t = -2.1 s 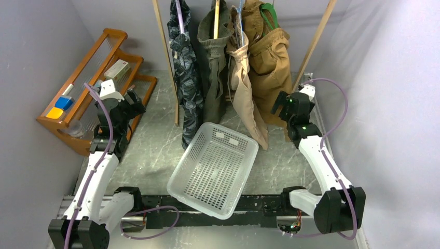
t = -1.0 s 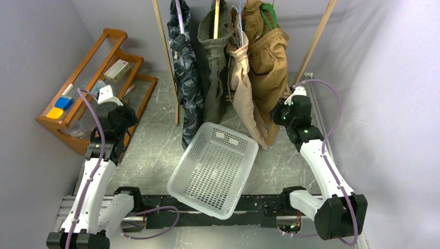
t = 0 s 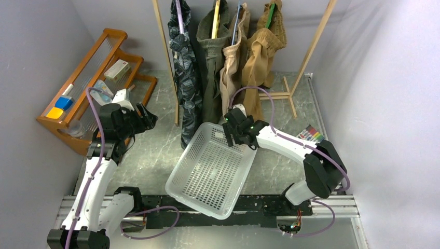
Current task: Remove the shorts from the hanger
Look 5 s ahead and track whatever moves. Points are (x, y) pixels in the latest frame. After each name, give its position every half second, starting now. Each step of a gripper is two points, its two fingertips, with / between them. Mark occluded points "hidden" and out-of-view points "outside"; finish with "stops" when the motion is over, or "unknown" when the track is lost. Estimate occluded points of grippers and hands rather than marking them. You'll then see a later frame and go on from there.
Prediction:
white perforated basket: (212, 170) (230, 160) (239, 155) (239, 155) (239, 155) (244, 164) (249, 174) (253, 176) (247, 168) (249, 166) (266, 156)
robot's left gripper: (145, 120)/(157, 117) (151, 123)/(163, 121) (149, 123)/(163, 120) (144, 123)/(159, 119) (138, 124)/(154, 119) (138, 125)/(155, 120) (139, 125)/(155, 120) (140, 125)/(157, 121) (140, 125)/(156, 120) (135, 125)/(151, 119) (135, 126)/(151, 119)
robot's right gripper: (232, 140)/(249, 135) (256, 136)/(273, 137) (282, 128)/(300, 137) (236, 139)/(252, 137) (220, 126)/(241, 126) (230, 116)/(249, 120) (242, 131)/(261, 135) (248, 128)/(268, 132) (235, 137)/(255, 135) (205, 183)/(219, 167) (227, 162)/(246, 156)

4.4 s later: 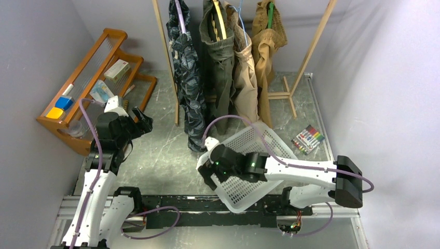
white perforated basket: (247, 167) (264, 157) (280, 147) (283, 147) stops
robot's right gripper: (206, 180)/(220, 165) (224, 166)/(243, 158) (239, 150)/(258, 150) (241, 149)/(261, 150) (245, 152)/(265, 153) (238, 149)/(259, 148) (215, 143)/(233, 135) (193, 129)/(210, 117) (178, 95)/(200, 87) (170, 95)/(191, 86) (178, 79)/(202, 71)

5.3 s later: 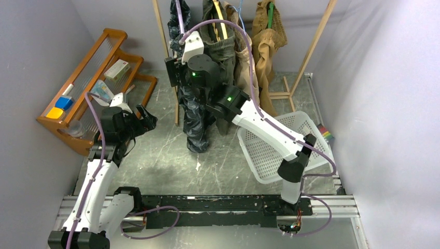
dark patterned shorts: (189, 78) (188, 78) (187, 80) (186, 79) (187, 78) (189, 80) (192, 86) (195, 97) (198, 110) (202, 125) (198, 128)
lilac plastic hanger: (180, 19) (180, 19) (174, 21) (175, 19) (177, 18) (180, 20) (181, 28) (184, 46) (189, 74) (190, 105) (179, 116)
robot's left gripper: (140, 124)/(157, 118) (138, 123)/(155, 117) (136, 125)/(153, 119) (136, 125)/(153, 119) (138, 126)/(154, 120) (137, 126)/(153, 119) (137, 126)/(153, 119) (137, 126)/(153, 119) (135, 124)/(152, 117) (134, 119)/(150, 113) (135, 114)/(152, 111)
robot's right gripper: (172, 67)/(193, 60) (181, 61)/(187, 59) (187, 58)/(188, 57) (185, 53)/(187, 53) (185, 53)/(186, 53) (189, 53)/(190, 53) (192, 63)/(194, 62) (197, 77)/(199, 76) (208, 101)/(210, 100) (218, 127)/(219, 126) (214, 136)/(215, 135)

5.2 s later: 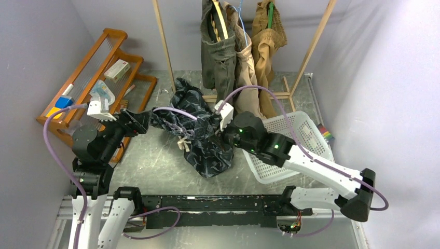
dark patterned shorts: (197, 129) (194, 131) (192, 131) (188, 133) (188, 133) (187, 134) (187, 133) (186, 133) (184, 135) stops
lilac plastic hanger: (175, 120) (172, 124) (169, 123) (167, 126) (166, 125) (165, 128) (164, 128) (161, 129) stops
robot's left gripper: (133, 112)/(151, 111) (152, 113)/(165, 116) (157, 112)/(166, 114) (157, 111)/(164, 112) (159, 112)/(163, 113) (161, 114)/(162, 114) (158, 115)/(159, 115) (156, 115)/(156, 115) stops
robot's right gripper: (208, 137)/(209, 136) (199, 141)/(200, 140) (197, 141)/(198, 140) (196, 144)/(197, 143) (195, 144)/(196, 143) (195, 146)/(196, 145) (188, 146)/(196, 136) (189, 139)/(201, 126) (187, 138)/(192, 132) (180, 137)/(189, 127) (179, 137)/(186, 129)

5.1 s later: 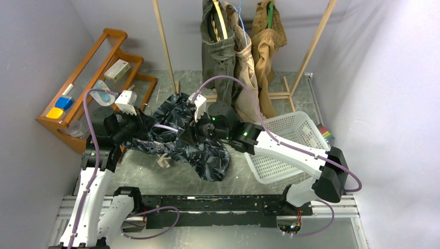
dark patterned shorts: (182, 138) (182, 138) (181, 139) (182, 140) (183, 140) (183, 142) (181, 144) (180, 146) stops
lilac plastic hanger: (159, 131) (160, 131) (162, 132) (165, 133) (167, 133) (169, 133) (169, 138) (171, 132) (166, 136) stops
robot's left gripper: (156, 119)/(157, 119) (157, 119)/(157, 119) (156, 120)/(156, 120) (159, 122)/(160, 122) (150, 118)/(150, 118) (149, 119)/(149, 119) (146, 123)/(147, 122) (143, 121)/(144, 120) (144, 118)/(145, 117) (146, 117)/(146, 117) (148, 118)/(149, 118)
robot's right gripper: (179, 137)/(184, 131) (179, 133)/(182, 130) (182, 132)/(184, 130) (188, 131)/(190, 130) (202, 128)/(202, 128) (207, 134)/(208, 133) (206, 145)/(207, 145) (215, 147)/(216, 146) (208, 151)/(209, 150) (203, 150)/(213, 138) (191, 151)/(199, 137)

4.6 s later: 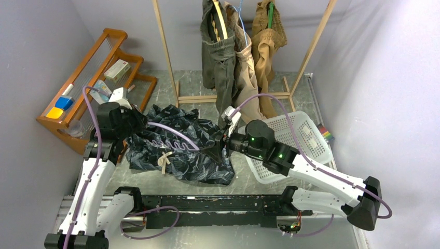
lilac plastic hanger: (166, 137) (166, 137) (167, 137) (172, 136) (184, 129) (192, 118) (199, 100) (207, 83) (205, 96) (198, 120) (200, 122)
robot's left gripper: (147, 118)/(147, 117) (149, 118)/(150, 118) (150, 118)/(151, 118) (144, 117)/(159, 114) (136, 113)/(154, 110) (133, 114)/(151, 109) (133, 117)/(151, 111) (133, 118)/(151, 112) (141, 119)/(158, 113) (160, 119)/(170, 113) (170, 119)/(176, 112)
robot's right gripper: (202, 149)/(211, 136) (185, 153)/(192, 140) (186, 146)/(187, 144) (193, 145)/(194, 144) (206, 136)/(207, 135) (214, 127)/(215, 127) (221, 110)/(223, 109) (218, 92)/(220, 92) (211, 95)/(213, 94) (210, 127)/(211, 127) (214, 130)/(215, 130)

